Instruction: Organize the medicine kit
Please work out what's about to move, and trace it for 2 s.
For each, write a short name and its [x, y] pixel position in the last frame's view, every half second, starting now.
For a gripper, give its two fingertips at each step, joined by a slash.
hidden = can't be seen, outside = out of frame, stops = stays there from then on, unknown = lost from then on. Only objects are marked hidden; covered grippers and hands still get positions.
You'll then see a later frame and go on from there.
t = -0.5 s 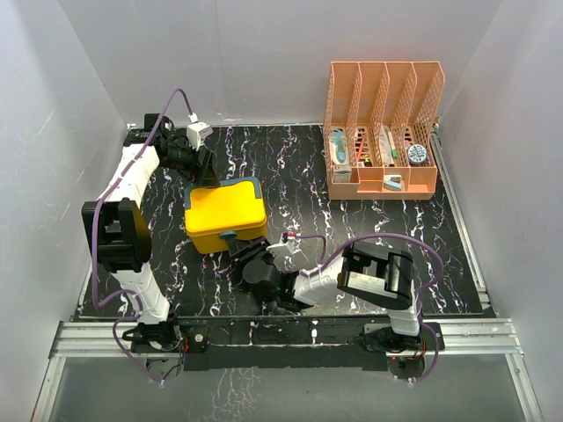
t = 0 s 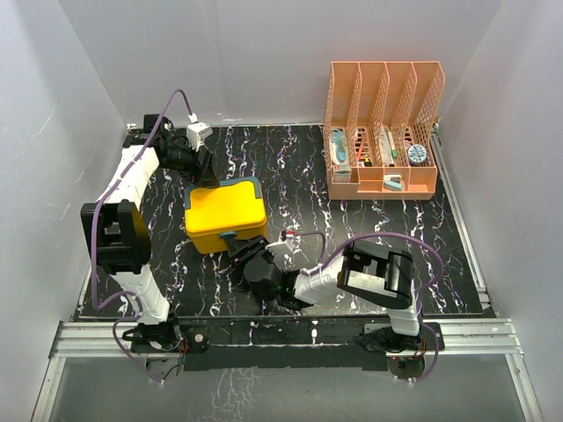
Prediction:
yellow medicine box: [225, 215] [225, 215] [225, 215] [229, 215] [244, 214]
robot's left gripper: [207, 176]/[220, 185] [182, 145]/[198, 153] [157, 181]/[175, 183] [170, 195]/[187, 197] [188, 189]/[205, 193]
robot's right gripper: [228, 238]/[234, 244] [226, 237]/[235, 242] [274, 219]/[286, 225] [297, 214]/[308, 221] [304, 215]/[315, 223]

